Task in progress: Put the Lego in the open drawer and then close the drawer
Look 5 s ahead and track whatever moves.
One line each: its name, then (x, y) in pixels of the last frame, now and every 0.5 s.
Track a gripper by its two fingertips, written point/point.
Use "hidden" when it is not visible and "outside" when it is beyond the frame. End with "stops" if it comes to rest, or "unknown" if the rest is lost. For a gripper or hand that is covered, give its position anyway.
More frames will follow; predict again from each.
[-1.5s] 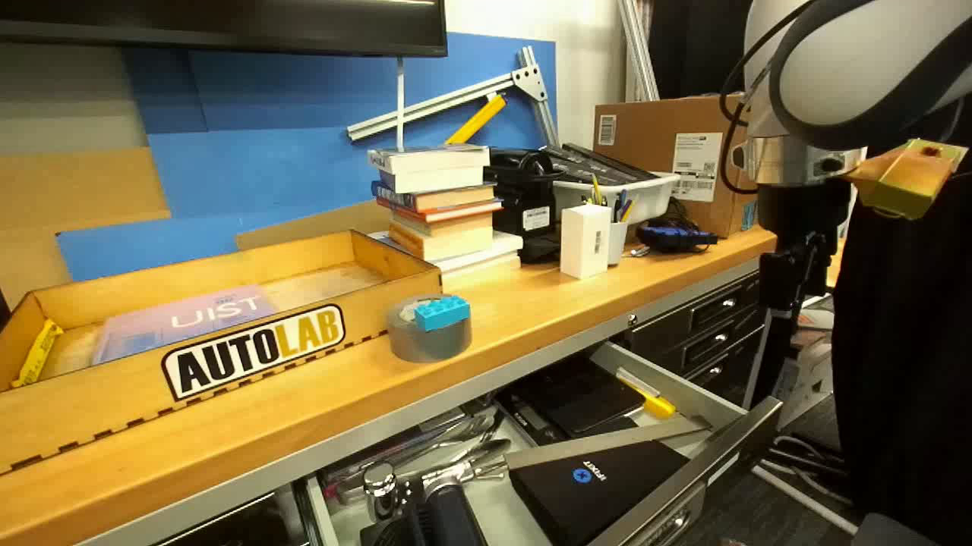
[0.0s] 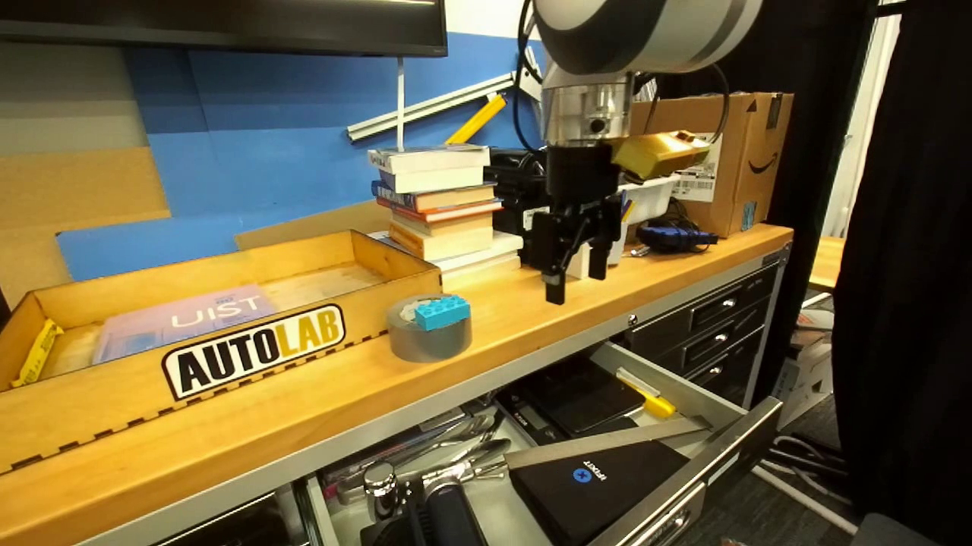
blue Lego brick: (442, 312) (442, 312) (442, 312) (442, 312) (442, 312) (442, 312) (442, 312) (467, 310) (560, 337) (624, 389) (626, 424)
gray duct tape roll: (430, 328) (430, 328) (430, 328) (430, 328) (430, 328) (430, 328) (430, 328) (430, 328) (440, 334) (448, 338) (448, 338)
gripper: (595, 280)/(556, 303) (532, 294)/(482, 313) (500, 305)/(446, 325) (487, 306)/(434, 327) (481, 305)/(427, 326) (475, 308)/(421, 329) (471, 302)/(414, 321) (472, 306)/(431, 321) (581, 315)/(547, 340) (647, 384)/(615, 411) (670, 405)/(625, 438)

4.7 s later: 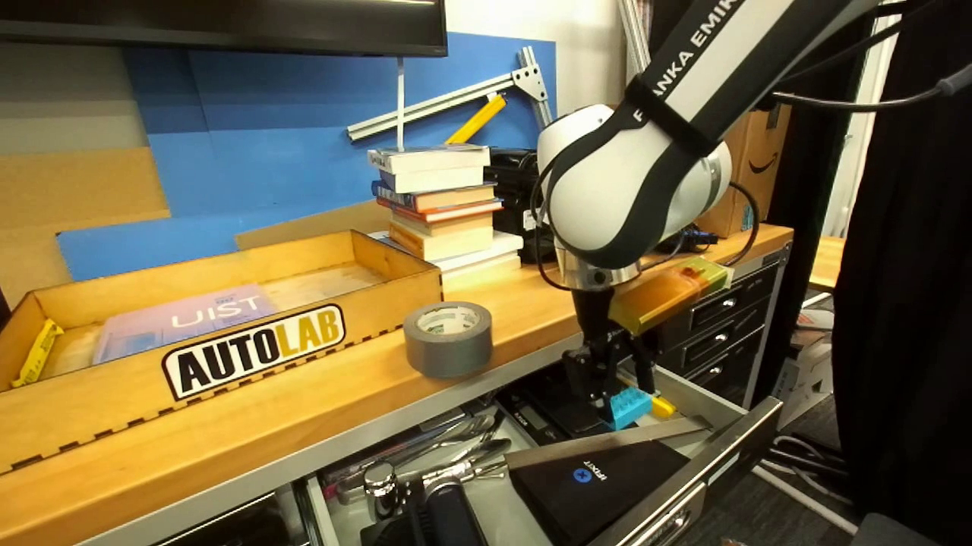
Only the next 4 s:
blue Lego brick: (629, 406) (625, 433) (626, 434) (625, 434) (598, 413) (557, 381) hidden hidden hidden
black metal tool drawer: (550, 469) (550, 469) (549, 468) (547, 467) (527, 458) (496, 447) (475, 437) (465, 430) (463, 429)
gripper: (645, 392)/(609, 419) (698, 415)/(653, 452) (774, 442)/(738, 484) (762, 482)/(735, 527) (710, 467)/(663, 497) (654, 435)/(595, 450) (627, 414)/(566, 417) (626, 393)/(567, 391) (626, 388)/(567, 387)

